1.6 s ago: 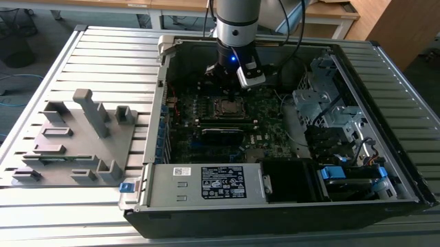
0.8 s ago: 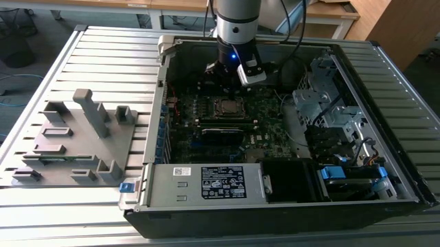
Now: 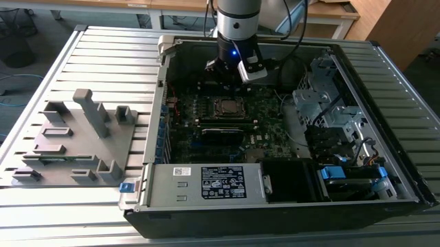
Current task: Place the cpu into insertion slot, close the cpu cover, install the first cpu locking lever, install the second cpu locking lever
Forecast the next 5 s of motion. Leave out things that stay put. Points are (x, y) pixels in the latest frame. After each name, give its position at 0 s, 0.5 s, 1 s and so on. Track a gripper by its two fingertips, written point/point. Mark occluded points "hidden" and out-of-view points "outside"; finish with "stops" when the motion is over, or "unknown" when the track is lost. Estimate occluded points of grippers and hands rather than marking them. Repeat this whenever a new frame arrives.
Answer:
gripper: (233, 97)/(233, 97) (233, 96)/(233, 96) (231, 96)/(231, 96) (229, 97)/(229, 97) (229, 97)/(229, 97) (230, 99)/(229, 99) (230, 101)/(230, 101) (230, 104)/(230, 104) (230, 106)/(230, 106) stops

